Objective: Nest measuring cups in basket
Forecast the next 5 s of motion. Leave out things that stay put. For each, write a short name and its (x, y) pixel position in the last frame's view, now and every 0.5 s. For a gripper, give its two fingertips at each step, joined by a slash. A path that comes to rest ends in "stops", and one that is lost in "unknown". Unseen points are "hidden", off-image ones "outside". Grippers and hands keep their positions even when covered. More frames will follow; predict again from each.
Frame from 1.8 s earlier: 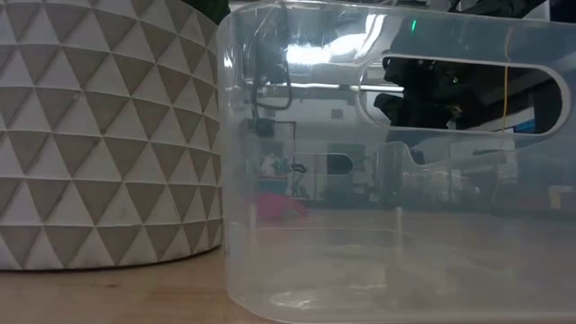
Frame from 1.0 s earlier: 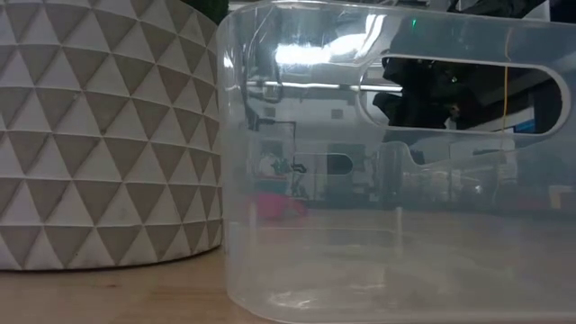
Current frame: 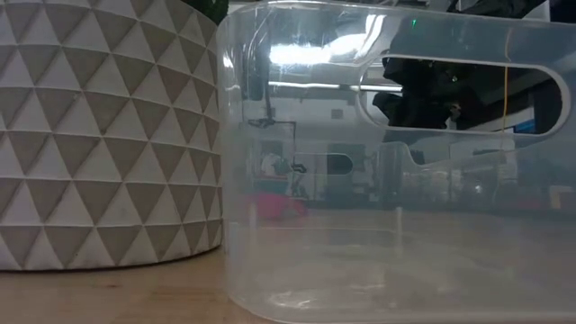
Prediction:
robot's left gripper: (140, 194)/(166, 197) (164, 198)/(191, 198) (164, 198)/(191, 198) (161, 198)/(194, 198) (158, 199)/(194, 200) (158, 208)/(194, 210) (162, 208)/(197, 210) (159, 213)/(194, 216) (163, 213)/(189, 215) (162, 212)/(182, 214) (165, 196)/(185, 196)

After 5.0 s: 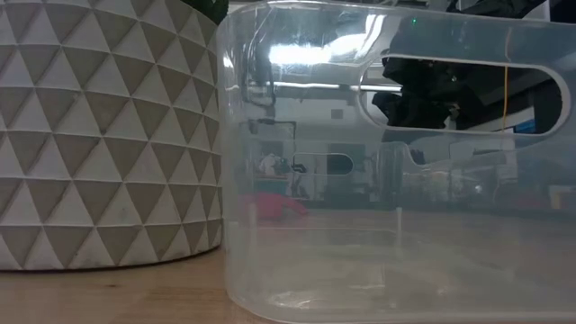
robot's left gripper: (165, 196)/(185, 196) (189, 131)/(208, 124) (234, 69)/(247, 53) (268, 34)/(277, 13) (269, 33)/(278, 12) (269, 33)/(279, 12) (269, 33)/(279, 12) (269, 33)/(279, 12) (270, 33)/(279, 12) (269, 34)/(278, 12) (271, 47)/(279, 30)
robot's right gripper: (390, 148)/(381, 147) (372, 133)/(365, 131) (331, 63)/(327, 61) (325, 31)/(323, 29) (322, 12)/(321, 7) (308, 24)/(308, 18) (301, 28)/(301, 21) (287, 24)/(288, 19) (286, 30)/(287, 29) (289, 41)/(289, 41) (311, 64)/(311, 64)

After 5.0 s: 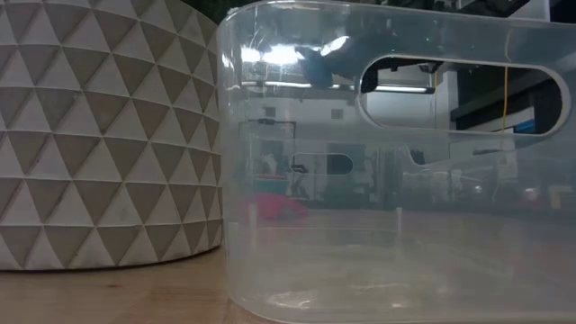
robot's left gripper: (271, 47)/(279, 30) (258, 60)/(265, 59) (269, 45)/(276, 44) (289, 1)/outside outside outside outside outside outside outside outside
robot's right gripper: (311, 64)/(311, 64) (330, 65)/(330, 65) (327, 52)/(328, 52) (327, 27)/(328, 27) (307, 17)/(308, 17) (302, 22)/(303, 22) (302, 22)/(303, 22) (302, 22)/(303, 23) (301, 19)/(304, 24) (294, 23)/(300, 33) (321, 82)/(326, 85)

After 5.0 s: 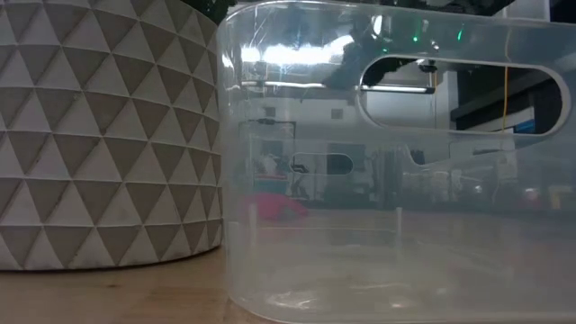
blue measuring cup: hidden hidden hidden (270, 118) (271, 135) (271, 150) (269, 163) (267, 165) (259, 166) hidden hidden
robot's left gripper: outside (289, 28)/(289, 28) (268, 58)/(268, 58) (271, 96)/(271, 96) (273, 114)/(273, 114) (271, 125)/(272, 125) (268, 138)/(268, 138) (268, 150)/(269, 147) (265, 161)/(269, 153) (262, 166)/(267, 160) (271, 140)/(274, 134)
robot's right gripper: (321, 82)/(326, 85) (343, 113)/(347, 115) (343, 114)/(347, 115) (342, 114)/(347, 115) (341, 112)/(345, 114) (341, 112)/(345, 115) (338, 108)/(341, 111) (338, 107)/(341, 111) (338, 107)/(341, 111) (338, 107)/(341, 111) (328, 95)/(328, 101)

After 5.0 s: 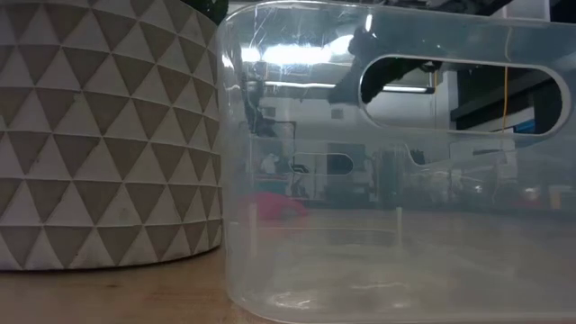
robot's left gripper: (271, 140)/(274, 134) (277, 80)/(279, 72) (289, 58)/(291, 48) (290, 58)/(292, 48) (290, 58)/(291, 48) (290, 59)/(291, 49) (288, 62)/(289, 52) (288, 62)/(289, 52) (288, 63)/(289, 52) (241, 109)/(246, 99) (234, 144)/(240, 136)
robot's right gripper: (328, 95)/(328, 101) (320, 90)/(317, 97) (308, 132)/(299, 134) (296, 188)/(287, 177) (294, 199)/(285, 186) (290, 204)/(281, 189) (279, 206)/(272, 190) (275, 204)/(269, 191) (274, 203)/(269, 192) (274, 204)/(269, 192) (291, 178)/(285, 167)

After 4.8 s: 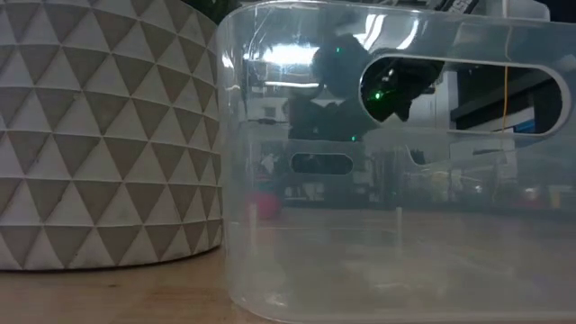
pink measuring cup: (265, 206) (267, 207) (267, 207) (268, 206) (273, 205) (275, 206) (277, 206) stops
robot's left gripper: (232, 125)/(238, 117) (243, 167)/(249, 159) (252, 188)/(259, 181) (257, 198)/(264, 192) (264, 206)/(271, 198) (270, 205)/(277, 197) (274, 203)/(281, 194) (275, 202)/(282, 193) (276, 200)/(283, 190) (276, 200)/(283, 191) (279, 194)/(281, 190)
robot's right gripper: (276, 187)/(271, 175) (320, 173)/(312, 164) (342, 152)/(335, 143) (343, 150)/(336, 142) (343, 151)/(336, 142) (342, 157)/(332, 152) (325, 168)/(317, 160) (308, 205)/(302, 195) (303, 209)/(298, 199) (298, 202)/(293, 193) (298, 202)/(293, 193)

